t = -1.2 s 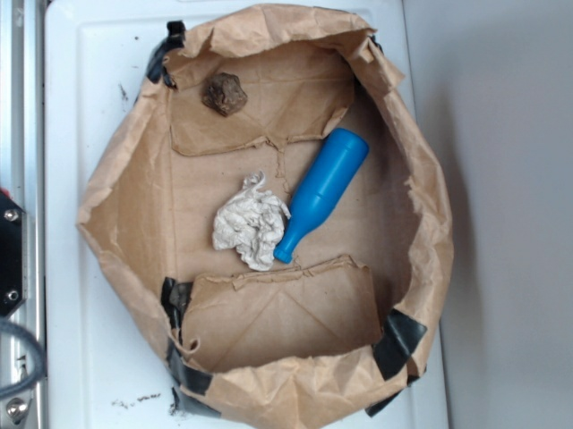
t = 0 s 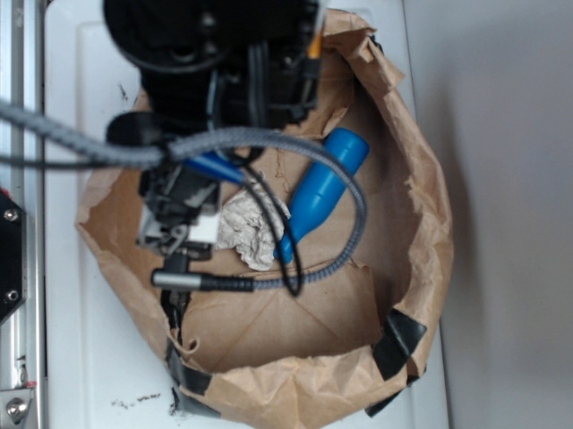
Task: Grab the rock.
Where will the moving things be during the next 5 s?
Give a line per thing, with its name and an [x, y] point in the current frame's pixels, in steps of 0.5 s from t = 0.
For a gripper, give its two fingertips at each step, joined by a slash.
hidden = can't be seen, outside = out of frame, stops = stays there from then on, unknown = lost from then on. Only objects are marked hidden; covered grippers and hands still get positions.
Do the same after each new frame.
robot's right gripper: [217, 131]/[192, 246] [222, 129]/[197, 242] [293, 149]/[265, 233] [291, 150]/[254, 224] [285, 148]/[246, 220] [264, 128]/[222, 193] [268, 104]/[230, 170] [273, 97]/[240, 163] [260, 114]/[240, 159] [256, 119]/[240, 158] [249, 133]/[238, 157]

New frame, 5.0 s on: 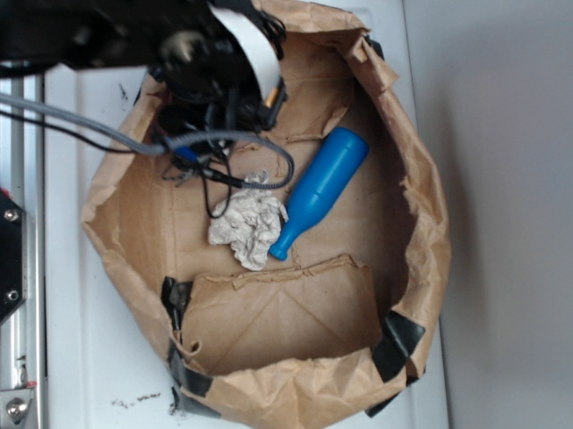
robot's right gripper: [249, 133]/[238, 157] [245, 141]/[232, 165] [260, 105]/[229, 165] [262, 104]/[229, 172] [263, 110]/[229, 173] [259, 131]/[238, 171] [255, 142]/[244, 163] [251, 136]/[236, 166] [243, 116]/[209, 179] [233, 100]/[200, 164] [236, 98]/[208, 155]

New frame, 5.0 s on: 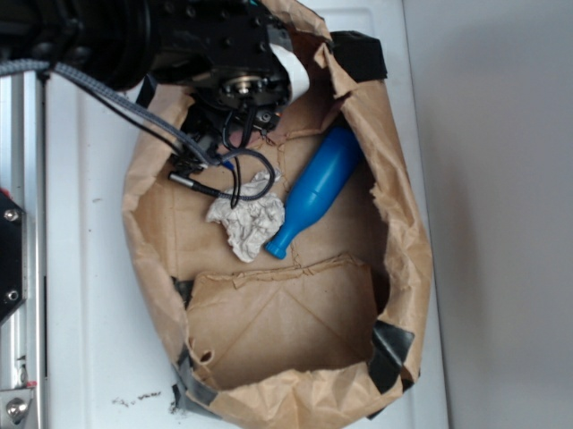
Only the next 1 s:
blue plastic bottle: [320, 185] [331, 191] [338, 195]
crumpled white paper: [248, 216] [255, 217] [260, 218]
robot's right gripper: [236, 98]/[208, 155] [240, 105]/[216, 156] [257, 125]/[228, 181]

